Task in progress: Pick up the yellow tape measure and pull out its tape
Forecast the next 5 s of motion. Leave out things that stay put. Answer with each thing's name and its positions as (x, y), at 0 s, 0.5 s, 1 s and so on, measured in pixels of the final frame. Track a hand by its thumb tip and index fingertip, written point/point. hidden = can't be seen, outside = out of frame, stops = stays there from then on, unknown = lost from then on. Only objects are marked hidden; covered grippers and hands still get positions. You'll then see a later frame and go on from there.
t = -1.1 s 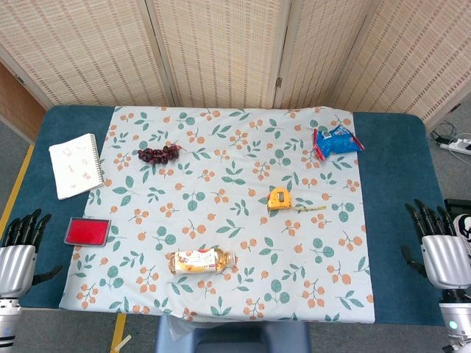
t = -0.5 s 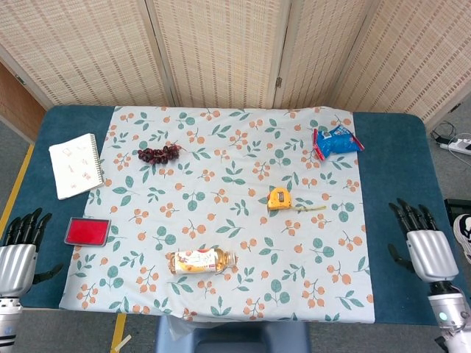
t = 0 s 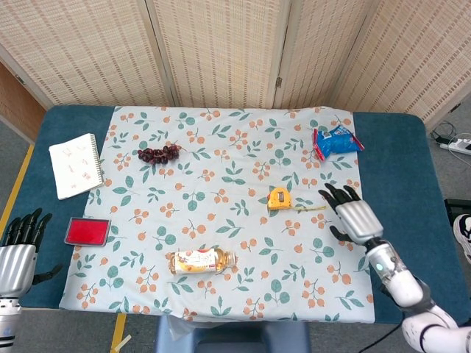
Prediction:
yellow tape measure: (279, 199) (279, 199) (279, 199) (273, 199) (251, 197) (222, 198) (205, 204) (202, 207) (199, 211) (202, 213) (205, 209)
left robot hand: (62, 266)/(51, 214) (59, 265)/(47, 214) (58, 265)/(45, 214) (68, 258)/(55, 206) (113, 240)/(106, 187) (168, 230)/(168, 175) (193, 224)/(197, 174) (197, 224)/(208, 178) (197, 222)/(210, 178) (194, 220)/(205, 179) (191, 212)/(198, 191)
right robot hand: (331, 227)/(319, 191) (300, 214)/(287, 183) (288, 210)/(275, 183) (277, 209)/(267, 184) (253, 208)/(246, 182) (223, 211)/(218, 182) (205, 218)/(201, 188) (202, 221)/(199, 191) (199, 225)/(197, 196) (202, 227)/(197, 197) (205, 223)/(198, 195)

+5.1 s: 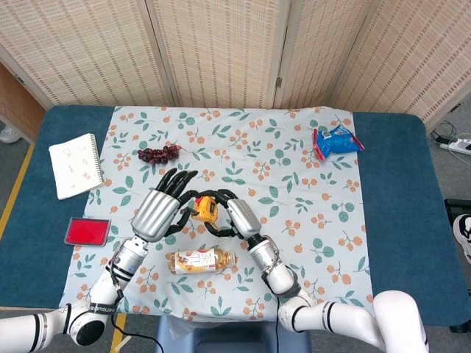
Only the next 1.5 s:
yellow tape measure: (205, 209) (209, 206) (230, 204) (272, 205)
left robot hand: (191, 210)/(197, 193) (187, 208)/(192, 205) (170, 200)/(174, 197) (132, 184)/(139, 182)
right robot hand: (205, 223)/(199, 195) (210, 220)/(205, 191) (230, 218)/(225, 189) (272, 218)/(269, 190)

